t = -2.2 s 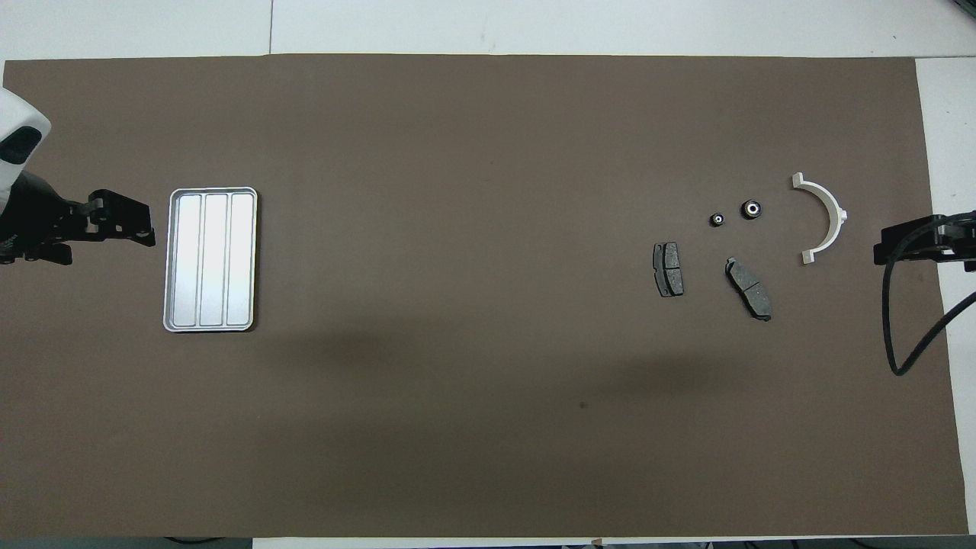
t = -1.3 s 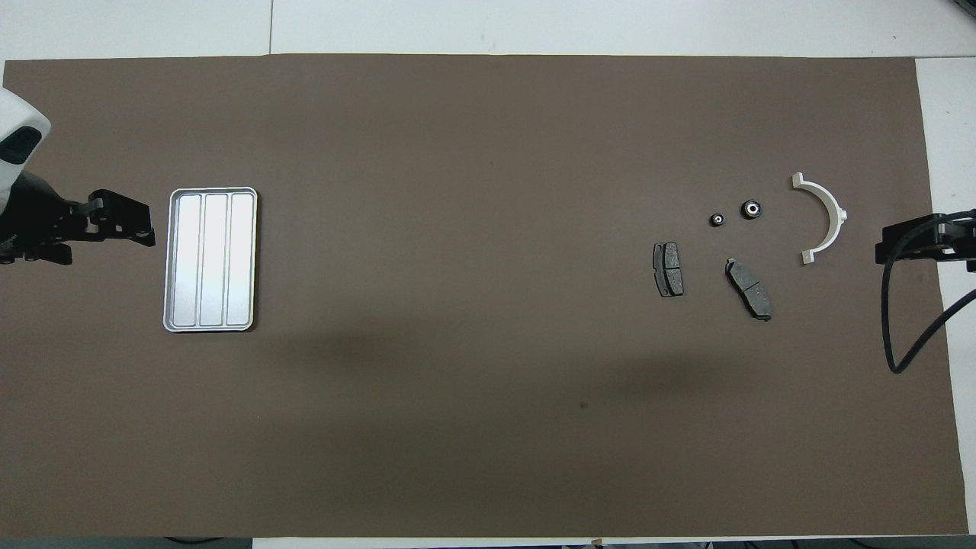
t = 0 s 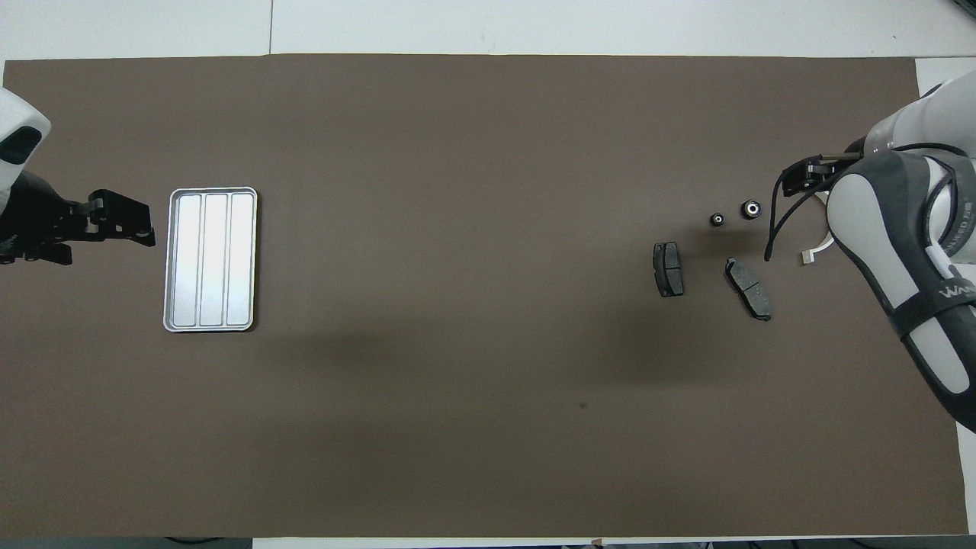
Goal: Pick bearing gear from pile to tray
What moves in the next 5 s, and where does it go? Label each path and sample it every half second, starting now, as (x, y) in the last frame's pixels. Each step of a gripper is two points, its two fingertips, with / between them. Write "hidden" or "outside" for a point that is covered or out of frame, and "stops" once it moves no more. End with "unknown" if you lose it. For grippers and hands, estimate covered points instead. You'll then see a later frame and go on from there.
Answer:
robot's right gripper: (841, 191)/(786, 189) (819, 188)/(766, 187) (794, 189)/(745, 189) (787, 194)/(738, 194) (782, 202)/(734, 202) (772, 209)/(734, 209) (760, 201)/(740, 201) (706, 184)/(682, 182) (530, 267)/(508, 262) (497, 276)/(476, 272) (491, 283)/(471, 279)

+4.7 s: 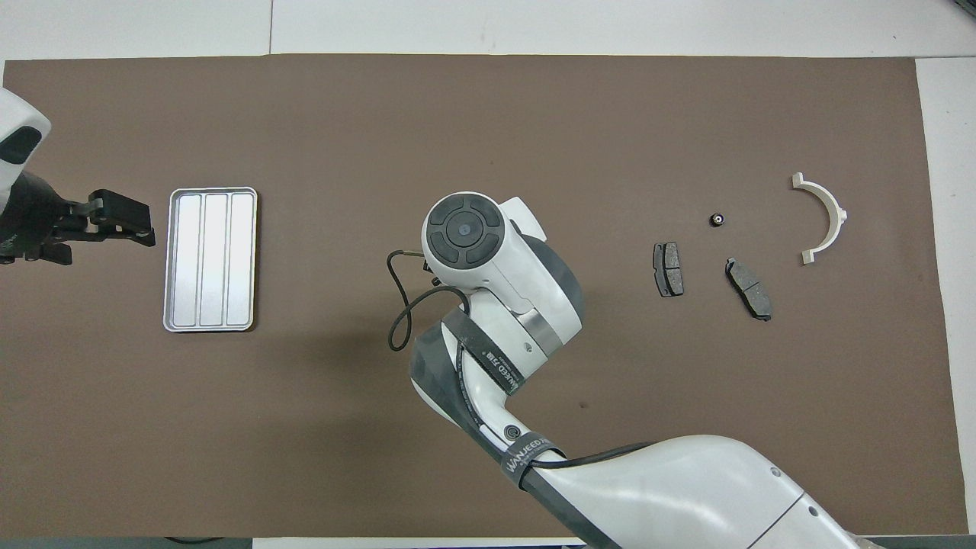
robot's left gripper: (144, 236)/(65, 254) (144, 236)/(65, 254) (144, 236)/(65, 254) (146, 239)/(67, 257) (200, 244)/(124, 264) (330, 235)/(266, 262) (428, 237)/(376, 268) (497, 245)/(451, 274) (511, 264)/(466, 291) (508, 277)/(463, 303) (502, 278)/(465, 300)
robot's right gripper: (489, 279)/(469, 275) (494, 285)/(475, 281) (498, 287)/(474, 282) (552, 252)/(498, 242) (716, 170)/(657, 174) (747, 176)/(695, 185) (738, 196)/(689, 206) (751, 209)/(703, 220) stops

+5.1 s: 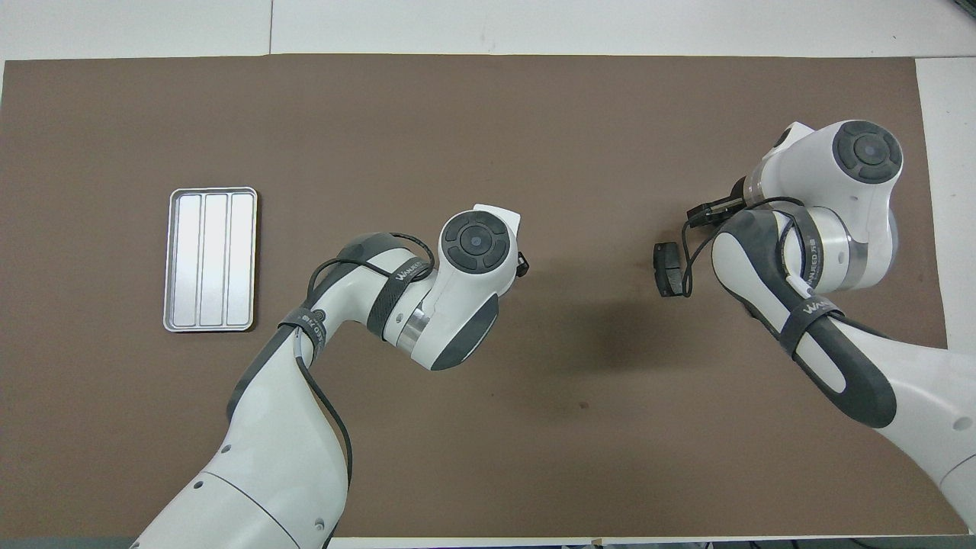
larger black bearing gear: hidden hidden hidden hidden hidden (284, 271) (226, 273) (223, 284) (226, 288) stops
robot's left gripper: (502, 279)/(465, 300) (498, 276)/(462, 297) (492, 280)/(473, 291) (486, 282)/(470, 292) (430, 265)/(412, 275) (294, 265)/(273, 273) (234, 266)/(213, 271) (229, 279)/(209, 284) (234, 288)/(214, 293) (237, 289)/(213, 295) (246, 271)/(203, 283)
robot's right gripper: (744, 210)/(698, 220) (743, 211)/(697, 222) (738, 215)/(696, 224) (722, 219)/(710, 222) (730, 195)/(716, 198) (657, 186)/(641, 187) (512, 266)/(496, 264) (472, 281)/(457, 279) (479, 282)/(466, 280) (482, 283)/(469, 281) (493, 275)/(470, 270)

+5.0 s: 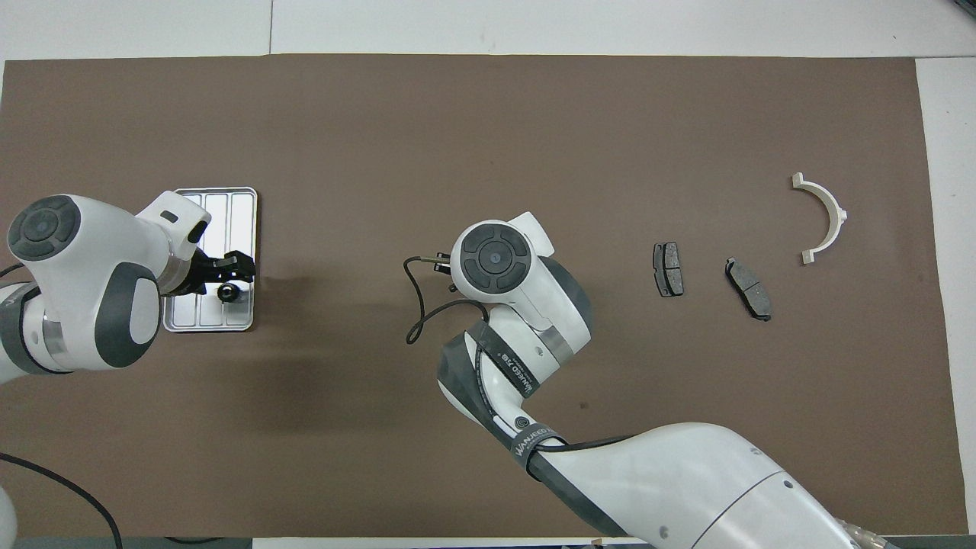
robot's left gripper: (246, 272)/(203, 284) (299, 251)/(256, 268) (414, 234)/(366, 261) (500, 257)/(454, 284) (499, 265)/(459, 288) (492, 265)/(459, 285) (485, 264)/(453, 283) (488, 265)/(455, 284) (479, 272)/(468, 279) (461, 265)/(449, 272) (359, 232)/(347, 239)
robot's right gripper: (493, 275)/(470, 270) (562, 215)/(521, 209) (738, 142)/(679, 150) (880, 165)/(800, 180) (927, 195)/(841, 206) (933, 215)/(849, 223) (941, 219)/(855, 227) (942, 222)/(857, 229) stops

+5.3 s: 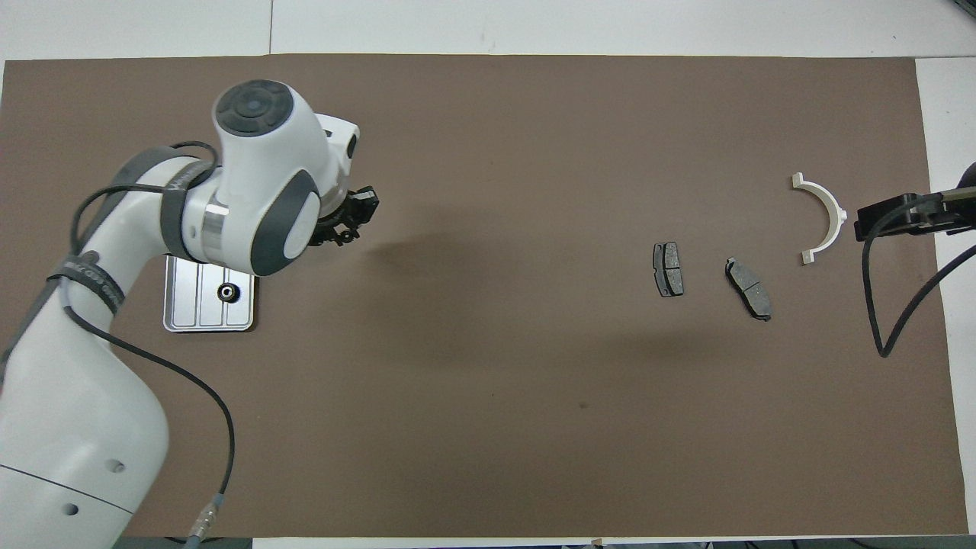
smaller black bearing gear: (346, 238) (215, 233) (198, 244) (202, 251) stops
robot's left gripper: (280, 222)/(266, 227) (216, 223)/(203, 228) (197, 237)/(184, 241) (204, 245)/(191, 249) (213, 244)/(183, 254) (164, 223)/(105, 242) (116, 253)/(44, 274) (119, 260)/(42, 277) (122, 260)/(45, 277) (125, 259)/(48, 275) (143, 257)/(65, 270)

